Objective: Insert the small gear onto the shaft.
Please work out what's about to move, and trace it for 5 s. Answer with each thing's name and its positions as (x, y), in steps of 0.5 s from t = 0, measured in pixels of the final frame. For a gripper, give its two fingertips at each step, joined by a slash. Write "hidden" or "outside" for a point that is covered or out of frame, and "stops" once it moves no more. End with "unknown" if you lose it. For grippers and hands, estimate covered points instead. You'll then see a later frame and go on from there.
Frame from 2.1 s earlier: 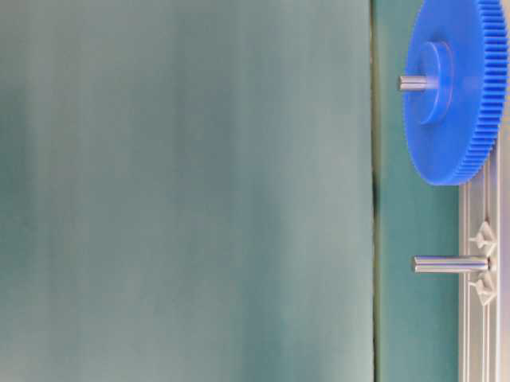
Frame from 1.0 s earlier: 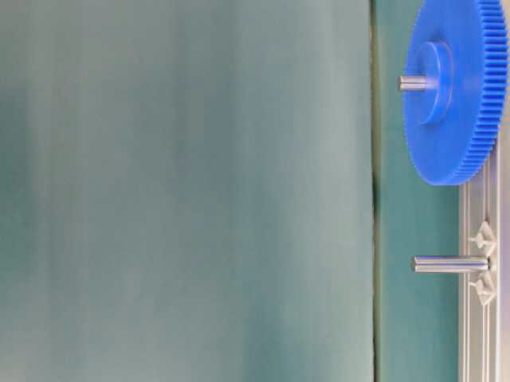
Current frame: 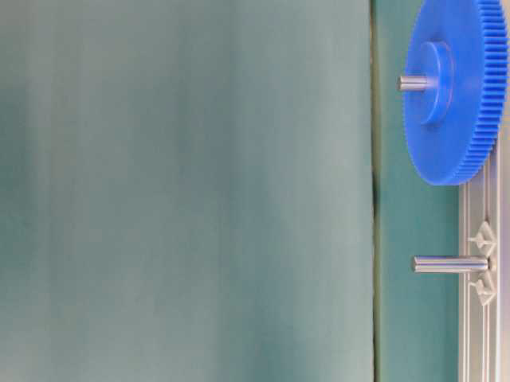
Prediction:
black robot gripper: outside outside (416, 337)/(407, 325) (448, 320)/(439, 306) (482, 307)/(477, 293) (508, 304)/(508, 290) (508, 302)/(508, 287) (508, 299)/(508, 284) (508, 302)/(508, 283) outside outside

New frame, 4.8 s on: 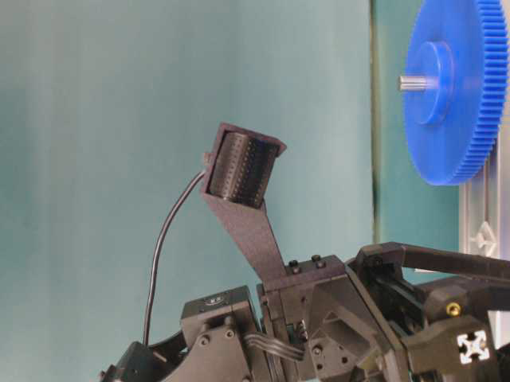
small blue gear: hidden hidden hidden hidden hidden hidden (508, 290) (495, 288) (463, 275) (409, 267) (379, 267)
black robot gripper: outside outside outside outside outside outside outside (508, 306)/(486, 286) (464, 277)/(435, 267) (405, 266)/(385, 259) (374, 266)/(358, 260)

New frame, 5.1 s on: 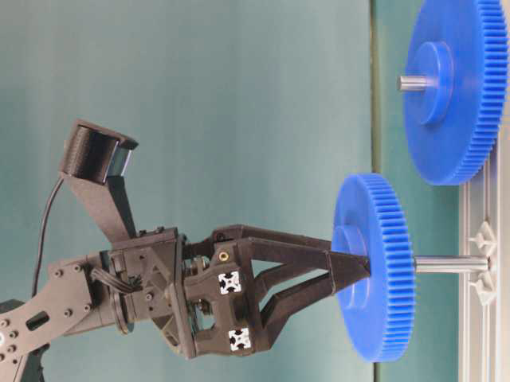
small blue gear: (374, 267) (376, 256) (413, 269) (414, 264) (415, 266) (415, 267) (415, 267) (415, 267) (466, 266) stops
black robot gripper: (370, 267)/(354, 260) (373, 256)/(355, 250) (411, 268)/(391, 261) (412, 261)/(392, 255) (413, 265)/(394, 258) (412, 265)/(394, 259) (412, 266)/(394, 259) (412, 266)/(394, 259) (416, 285)/(384, 269) (419, 285)/(386, 267) (378, 266)/(349, 252)

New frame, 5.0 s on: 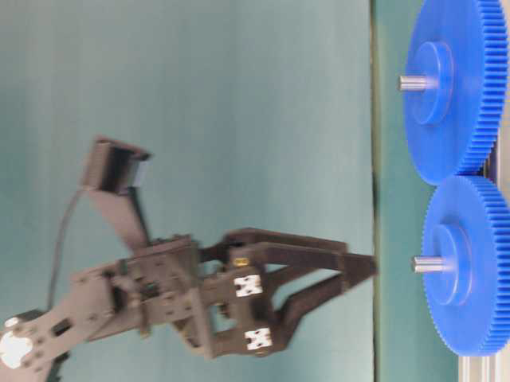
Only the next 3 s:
black robot gripper: (376, 265)/(347, 251) (325, 274)/(303, 257) (274, 283)/(258, 262) (248, 290)/(236, 266) (249, 289)/(237, 265) (255, 287)/(241, 264) (258, 286)/(245, 263)

